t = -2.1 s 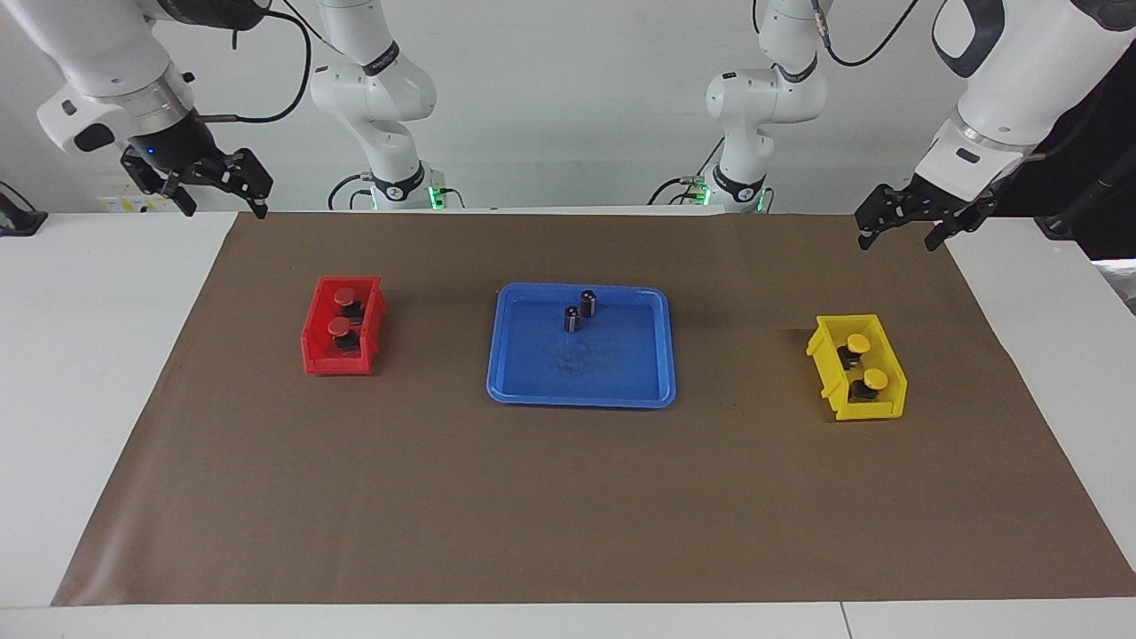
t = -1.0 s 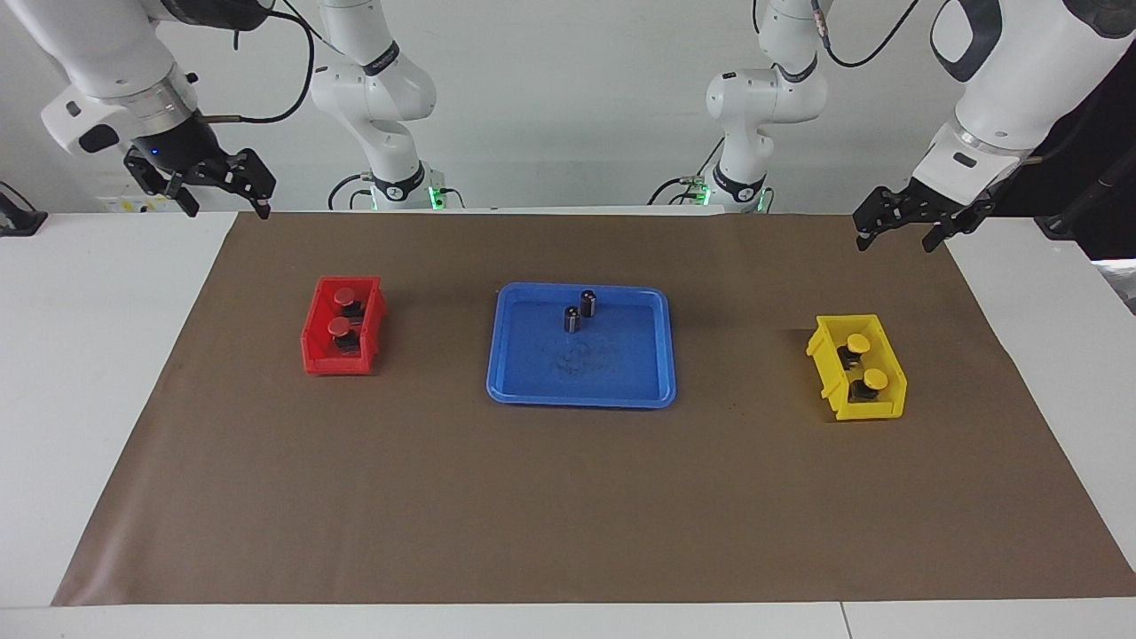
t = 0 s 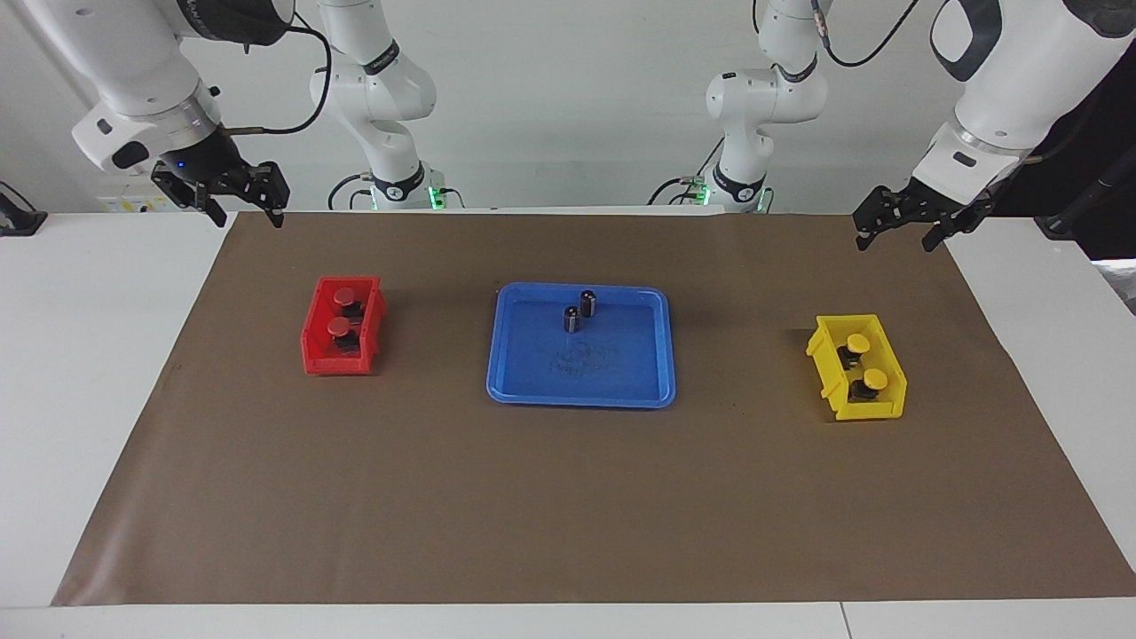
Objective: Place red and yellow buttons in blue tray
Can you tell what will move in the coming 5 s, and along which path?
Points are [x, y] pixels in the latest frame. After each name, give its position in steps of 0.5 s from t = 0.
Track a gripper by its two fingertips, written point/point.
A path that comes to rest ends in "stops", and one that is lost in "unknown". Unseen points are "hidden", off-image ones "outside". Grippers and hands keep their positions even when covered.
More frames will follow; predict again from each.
red push button: [344, 334] [344, 334] [344, 334] [344, 334] [344, 334] [344, 334] [336, 322] [424, 314] [538, 329] [575, 346] [573, 353]
robot's left gripper: [866, 245]/[927, 246] [866, 245]/[927, 246] [866, 245]/[927, 246] [866, 245]/[927, 246] [866, 245]/[927, 246] [866, 245]/[927, 246] [876, 245]/[937, 244] [874, 280]/[928, 277] [856, 330]/[892, 327] [849, 348]/[883, 345] [843, 348]/[873, 345]
robot's right gripper: [224, 221]/[277, 222] [262, 268]/[308, 266] [301, 323]/[338, 321] [312, 331]/[346, 329] [322, 331]/[354, 329] [330, 331]/[353, 330] [324, 325]/[346, 324] [377, 307]/[403, 306] [550, 324]/[574, 325] [563, 345]/[585, 347] [562, 349]/[586, 351]

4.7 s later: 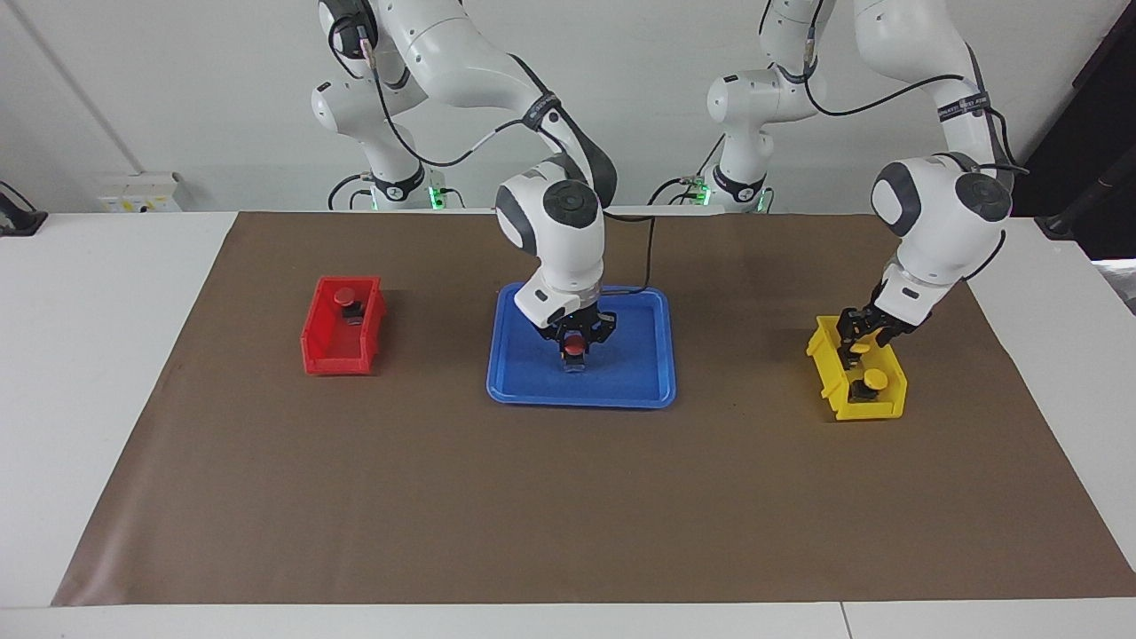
red push button: [350, 304] [350, 304] [350, 304] [350, 304] [350, 304] [350, 304] [350, 304] [347, 304] [352, 298] [436, 310] [525, 343]
yellow push button: [854, 350] [854, 350] [860, 321] [708, 324] [628, 338] [613, 349] stops
robot's left gripper: [847, 348]/[880, 345] [845, 349]/[868, 347] [873, 311]/[896, 308] [675, 318]/[697, 316] [614, 332]/[636, 331] [601, 345]/[622, 344] [598, 344]/[633, 343] [674, 316]/[726, 309] [861, 306]/[917, 300] [898, 324]/[953, 318] [873, 366]/[912, 362]
robot's right gripper: [563, 349]/[584, 350] [554, 349]/[592, 351] [436, 315]/[481, 316] [328, 290]/[369, 286] [315, 300]/[352, 296] [326, 305]/[359, 301] [331, 304]/[362, 300] [337, 304]/[358, 301] [322, 296]/[345, 293] [426, 297]/[452, 296] [525, 356]/[548, 355]

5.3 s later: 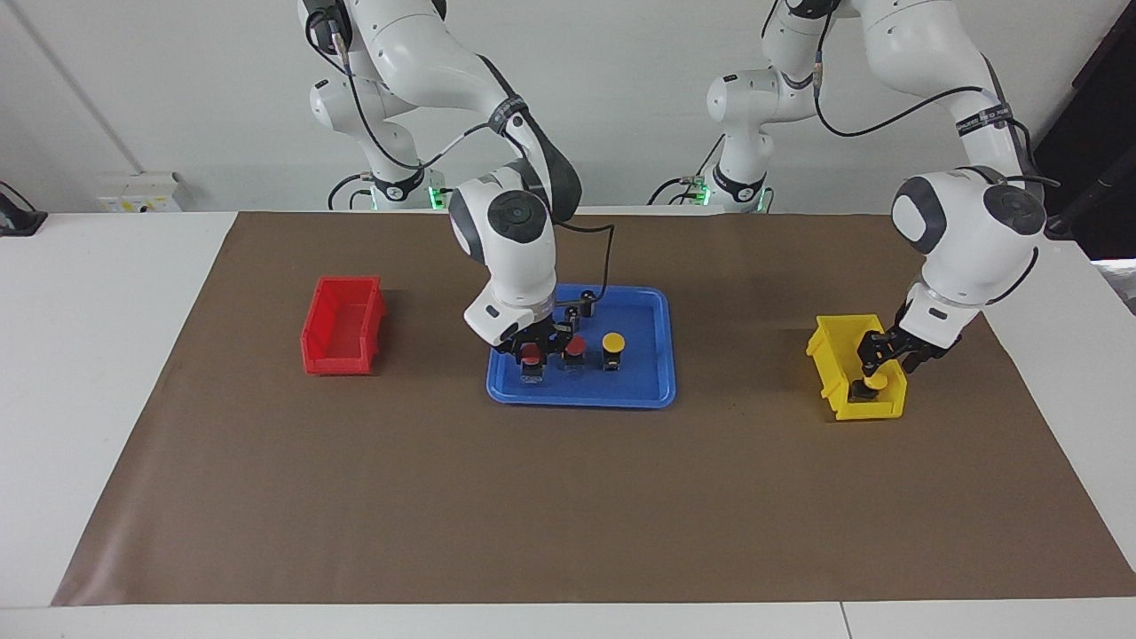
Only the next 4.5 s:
yellow push button: [868, 385] [868, 385] [868, 385] [884, 362] [837, 348] [742, 352] [650, 355] stops
robot's left gripper: [867, 377]/[905, 373] [858, 383]/[895, 380] [864, 385]/[886, 382] [892, 360]/[915, 357] [780, 347]/[803, 344] [654, 355]/[675, 353] [639, 354]/[660, 352] [634, 352]/[670, 348] [682, 319]/[734, 314] [812, 249]/[870, 250]
robot's right gripper: [519, 362]/[542, 362] [514, 360]/[538, 360] [465, 338]/[519, 341] [344, 263]/[405, 269] [239, 216]/[305, 224] [224, 217]/[288, 225] [216, 212]/[280, 218] [211, 212]/[276, 219] [200, 211]/[264, 218] [201, 211]/[264, 218]

